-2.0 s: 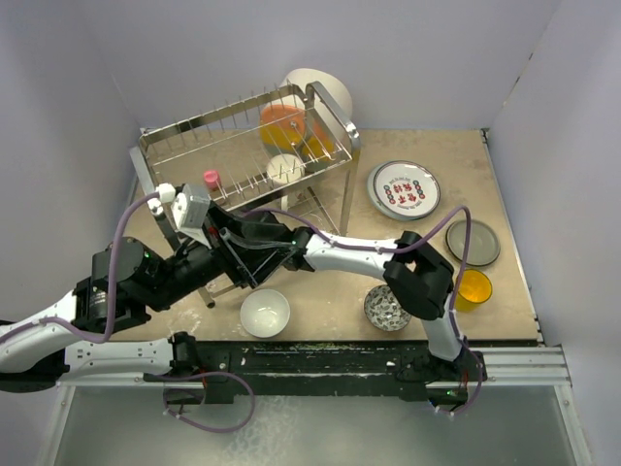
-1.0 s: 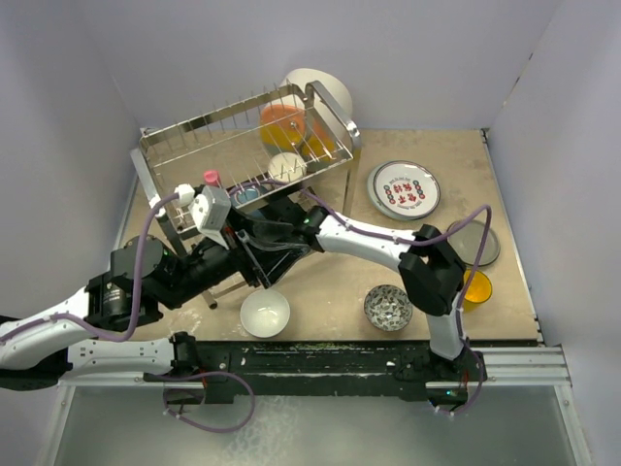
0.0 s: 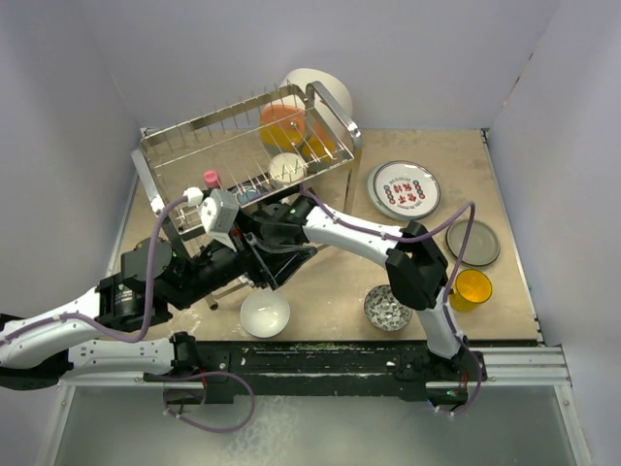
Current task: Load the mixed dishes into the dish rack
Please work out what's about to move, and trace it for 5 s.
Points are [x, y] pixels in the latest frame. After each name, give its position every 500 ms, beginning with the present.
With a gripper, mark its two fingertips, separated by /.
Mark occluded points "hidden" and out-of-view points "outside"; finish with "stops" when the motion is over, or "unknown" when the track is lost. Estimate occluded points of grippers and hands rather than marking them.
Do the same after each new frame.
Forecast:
white bowl: [265, 313] [265, 313] [265, 313] [265, 313] [265, 313] [265, 313] [265, 313] [265, 313] [269, 302] hidden [326, 274]
robot's left gripper: [302, 227]/[316, 247] [301, 226]/[316, 247] [298, 218]/[323, 252] [300, 226]/[322, 259] [312, 243]/[337, 272] [324, 285]/[349, 305] [291, 315]/[318, 325] [286, 307]/[297, 309] [294, 307]/[294, 307] [324, 303]/[324, 303] [344, 289]/[344, 289]
robot's right gripper: [277, 282]/[276, 281] [291, 299]/[290, 298] [325, 326]/[314, 317] [355, 283]/[347, 265] [379, 250]/[379, 229] [387, 235]/[395, 213] [386, 227]/[394, 206] [384, 230]/[393, 210] [381, 233]/[389, 213] [378, 239]/[381, 220] [377, 238]/[379, 225]

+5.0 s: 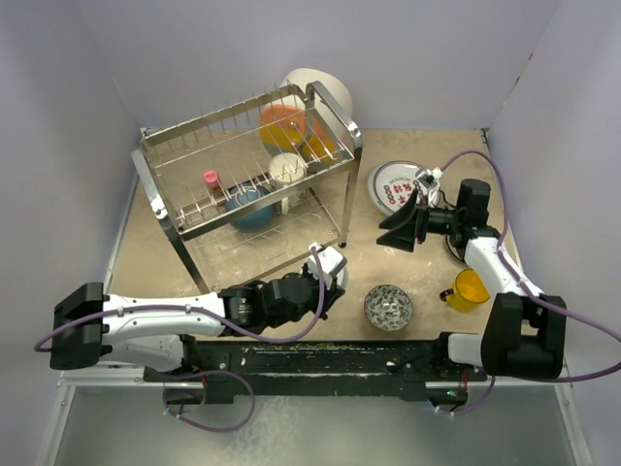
white bowl: [325, 275] [334, 257] [341, 247] [342, 247] [343, 246] [342, 244] [342, 243] [345, 242] [345, 242] [339, 246] [323, 262]
robot's left gripper: [343, 289]/[343, 289] [355, 273]/[355, 273] [359, 269]/[359, 269] [362, 269]/[362, 269] [363, 267]/[363, 267] [364, 264]/[364, 264] [363, 260]/[366, 263] [355, 257]/[369, 275] [342, 260]/[360, 279] [336, 243]/[355, 260] [349, 222]/[370, 241]
robot's right gripper: [377, 238]/[379, 225] [374, 238]/[376, 235] [360, 251]/[361, 244] [353, 251]/[356, 245] [349, 251]/[353, 248] [349, 249]/[353, 248] [349, 245]/[353, 246] [350, 244]/[355, 247] [351, 242]/[357, 244] [350, 245]/[356, 243] [330, 263]/[337, 256]

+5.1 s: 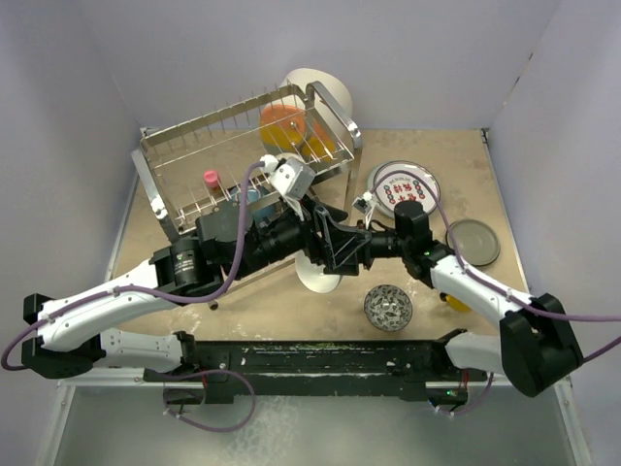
white bowl: [318, 268] [311, 269] [289, 266] [273, 256] [261, 249] hidden hidden hidden hidden hidden hidden
robot's left gripper: [349, 214]/[370, 234] [348, 211]/[369, 230] [339, 208]/[360, 227] [332, 206]/[354, 224] [332, 206]/[354, 224] [326, 208]/[347, 226] [324, 208]/[345, 226] [322, 208]/[343, 226] [321, 208]/[342, 226] [319, 209]/[340, 227] [316, 208]/[337, 226]
robot's right gripper: [324, 268]/[331, 260] [316, 269]/[323, 263] [294, 265]/[302, 258] [278, 255]/[287, 249] [264, 247]/[275, 243] [251, 237]/[265, 234] [246, 240]/[264, 234] [246, 237]/[264, 227] [248, 237]/[267, 223] [244, 247]/[260, 226] [242, 256]/[254, 230]

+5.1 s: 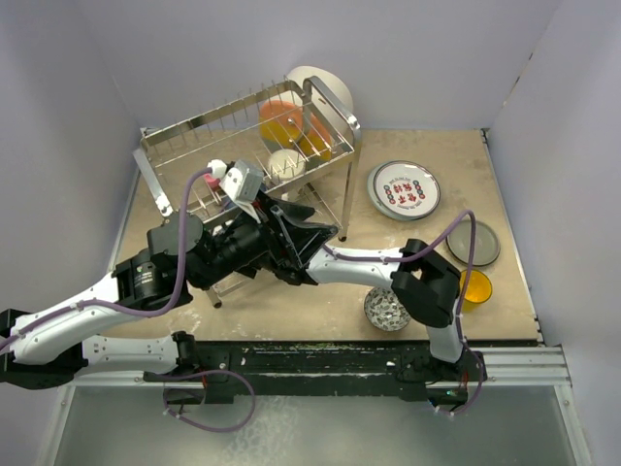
white bowl: hidden hidden hidden hidden hidden [228, 258] [226, 252] [223, 243] [217, 237] hidden [212, 233]
robot's left gripper: [316, 209]/[336, 227] [314, 209]/[334, 226] [312, 210]/[332, 228] [310, 210]/[330, 227] [309, 214]/[329, 231] [307, 215]/[326, 232] [306, 215]/[325, 232] [310, 215]/[330, 234] stops
robot's right gripper: [241, 257]/[252, 232] [237, 259]/[249, 230] [232, 266]/[244, 232] [228, 272]/[240, 238] [226, 282]/[235, 247] [233, 272]/[238, 251] [239, 263]/[240, 262] [236, 263]/[236, 263] [226, 248]/[226, 247] [219, 240]/[221, 236] [239, 277]/[239, 262]

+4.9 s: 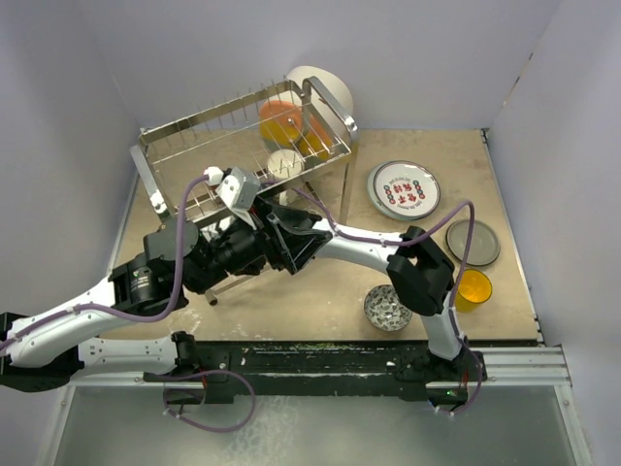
robot's left gripper: [310, 212]/[331, 232] [313, 214]/[336, 236] [313, 211]/[341, 238] [318, 209]/[345, 237] [317, 220]/[342, 248] [340, 241]/[360, 272] [381, 286]/[404, 312] [394, 303]/[411, 318] [401, 309]/[413, 317] [400, 314]/[412, 323] [405, 315]/[406, 315]
robot's right gripper: [235, 272]/[237, 258] [253, 300]/[247, 284] [281, 324]/[268, 307] [314, 338]/[292, 318] [356, 291]/[341, 260] [385, 257]/[386, 224] [395, 218]/[415, 192] [400, 217]/[420, 201] stops

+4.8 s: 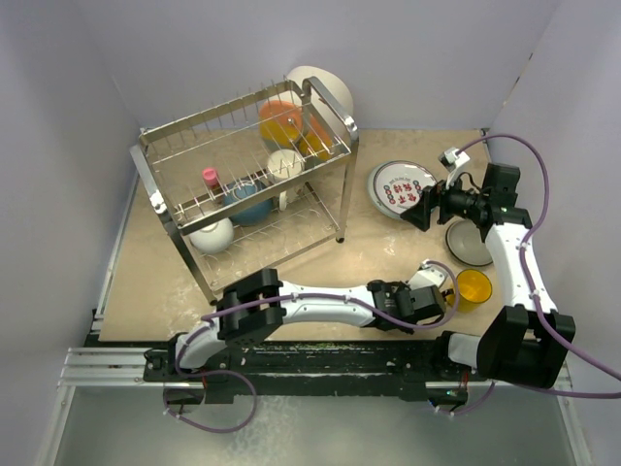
black-and-white patterned bowl: [388, 308] hidden hidden [346, 288] [341, 291] [341, 293] [340, 292] [343, 290] [354, 274] [362, 263] [363, 260]
robot's left gripper: [402, 315]/[408, 319] [396, 310]/[396, 310] [374, 297]/[374, 297] [352, 300]/[352, 300] [342, 313]/[342, 313] [340, 314]/[340, 314] [339, 310]/[339, 310] [346, 287]/[347, 310] [340, 270]/[347, 294] [331, 281]/[344, 285] [323, 278]/[340, 275]
robot's right gripper: [402, 214]/[423, 199] [401, 214]/[422, 199] [400, 225]/[419, 205] [388, 267]/[390, 230] [375, 301]/[362, 264] [358, 309]/[346, 292] [350, 309]/[348, 307] [352, 311]/[351, 310] [358, 300]/[357, 299] [368, 285]/[367, 284] [368, 282]/[367, 281]

